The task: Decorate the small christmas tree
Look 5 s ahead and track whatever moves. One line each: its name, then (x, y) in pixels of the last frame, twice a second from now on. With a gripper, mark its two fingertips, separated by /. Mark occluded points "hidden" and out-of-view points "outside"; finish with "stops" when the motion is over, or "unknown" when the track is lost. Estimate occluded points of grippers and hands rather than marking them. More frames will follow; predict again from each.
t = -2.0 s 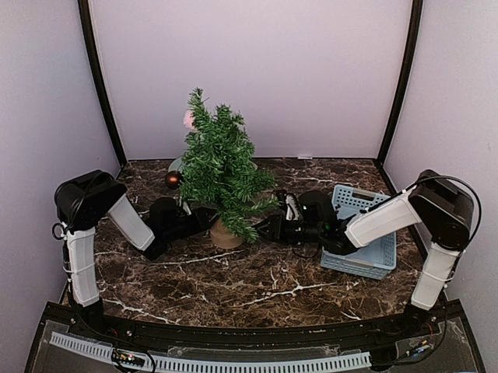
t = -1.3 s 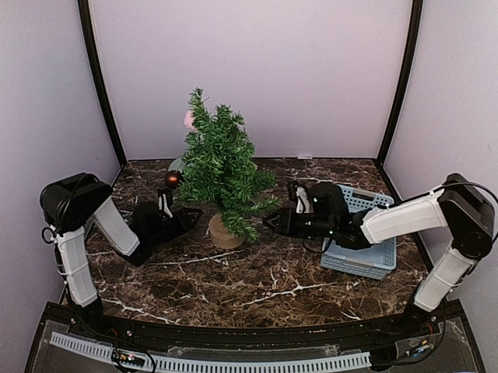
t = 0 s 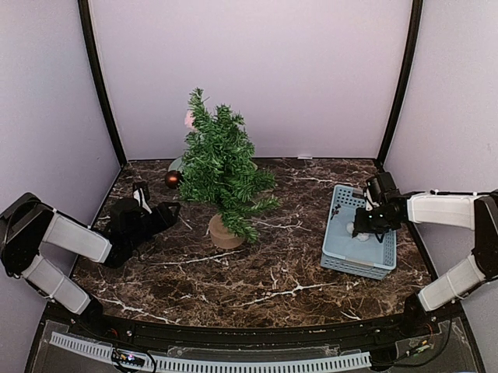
white cotton boll ornament: (357, 231) (357, 231) (356, 231) (355, 230) (353, 230) (351, 231) (349, 231) (347, 230) (345, 228) (327, 221) (303, 212)
robot's right gripper: (356, 225)/(366, 226) (357, 228)/(366, 229) (357, 226)/(366, 227) (360, 228)/(369, 229) (361, 228)/(362, 228) (368, 199)/(368, 199) (358, 212)/(359, 213) (348, 222)/(361, 226) (346, 228)/(355, 229) (347, 226)/(348, 226) (343, 199)/(343, 199)

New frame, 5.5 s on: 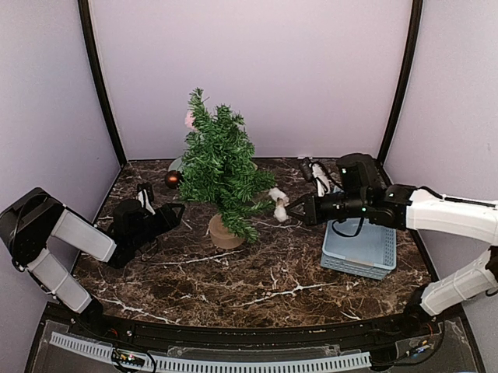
white cotton boll ornament: (279, 204) (258, 203) (245, 206) stops
red berry sprig: hidden (335, 211) (335, 211) (335, 211) (335, 211) (335, 211) (335, 210) (334, 209) (337, 213) (340, 222) (342, 231)
robot's right gripper: (286, 210)/(286, 210) (258, 207)/(259, 207) (250, 210)/(250, 210) (243, 206)/(252, 205) (273, 211)/(288, 210) (341, 197)/(351, 199) (338, 203)/(347, 205) (338, 205)/(345, 206) (340, 208)/(344, 209) (345, 225)/(350, 225) (345, 216)/(351, 215)

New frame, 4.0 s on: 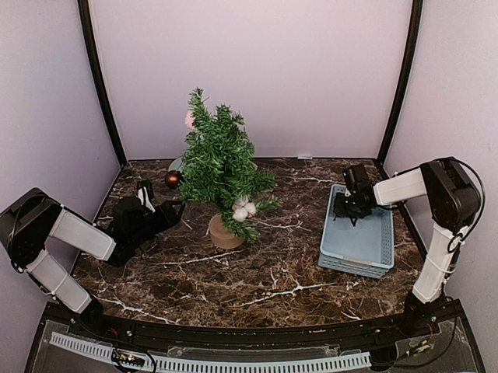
red berry sprig: (337, 213) (340, 222) (343, 232) (344, 234) (342, 236) (339, 223) (336, 181) (327, 140) (277, 132) (239, 143) (232, 143)
robot's left gripper: (172, 209)/(183, 203) (172, 209)/(183, 203) (173, 207)/(184, 202) (173, 208)/(184, 202) (173, 207)/(183, 201) (172, 207)/(183, 201) (171, 205)/(183, 199) (167, 205)/(184, 196) (164, 204)/(181, 194) stops
robot's right gripper: (340, 209)/(344, 210) (345, 225)/(351, 226) (344, 217)/(351, 217) (338, 225)/(347, 225) (338, 225)/(345, 225) (339, 229)/(340, 229) (343, 195)/(344, 195) (331, 122)/(331, 122) (265, 110)/(266, 110) (232, 125)/(232, 124) (232, 127)/(232, 126)

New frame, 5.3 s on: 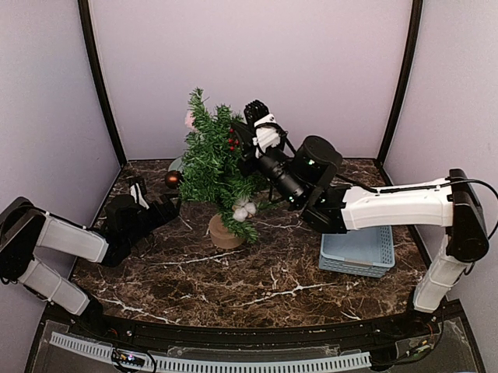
red berry sprig: (233, 141) (233, 150) (233, 156) (231, 159) (235, 156) stops
light blue plastic basket: (356, 231) (356, 231) (356, 231) (356, 231) (356, 231) (356, 231) (356, 231) (354, 230) (344, 230) stops
robot's left gripper: (163, 206)/(181, 196) (162, 206)/(181, 196) (162, 206)/(180, 196) (162, 206)/(180, 196) (159, 207)/(179, 196) (148, 213)/(169, 200) (142, 219)/(163, 206) (143, 221)/(164, 207) (145, 219)/(166, 205) (150, 202)/(173, 191) (143, 205)/(167, 195)
robot's right gripper: (232, 125)/(232, 125) (231, 135)/(232, 134) (230, 142)/(234, 140) (227, 147)/(243, 137) (228, 147)/(259, 127) (266, 135)/(302, 120) (340, 169)/(368, 172) (336, 228)/(359, 230) (308, 200)/(328, 202) (313, 173)/(337, 174) (312, 180)/(336, 182)

